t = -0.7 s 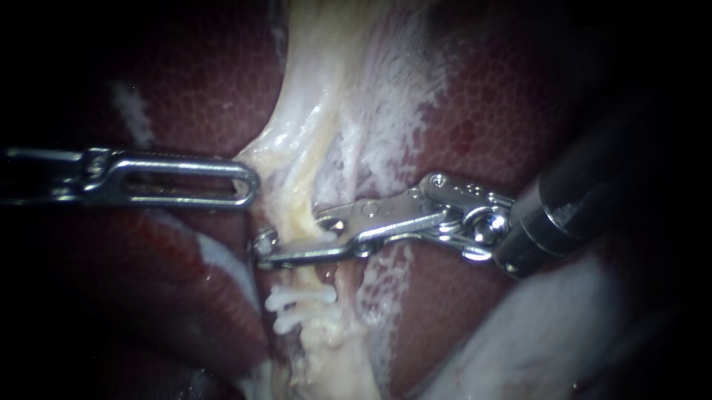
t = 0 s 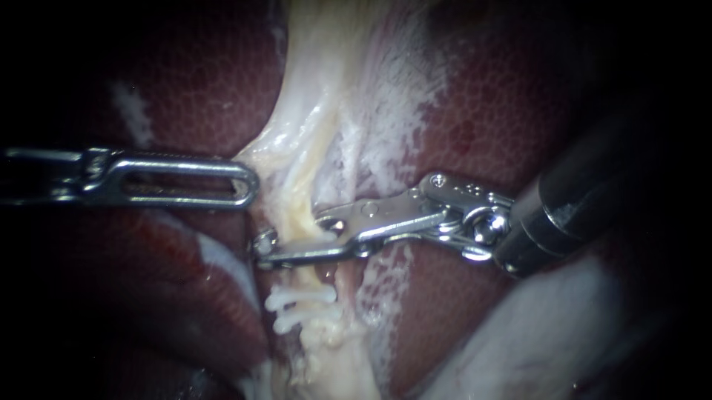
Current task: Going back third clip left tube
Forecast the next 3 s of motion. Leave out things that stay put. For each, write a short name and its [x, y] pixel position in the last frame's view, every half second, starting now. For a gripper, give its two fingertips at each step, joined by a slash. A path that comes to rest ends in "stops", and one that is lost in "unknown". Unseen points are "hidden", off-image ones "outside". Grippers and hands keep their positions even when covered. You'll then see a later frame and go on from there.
right gripper: [256, 239]/[259, 262] [247, 227]/[265, 294] [264, 222]/[279, 291] [323, 198]/[338, 269] [394, 178]/[412, 251] [417, 175]/[435, 249] [439, 172]/[458, 248]

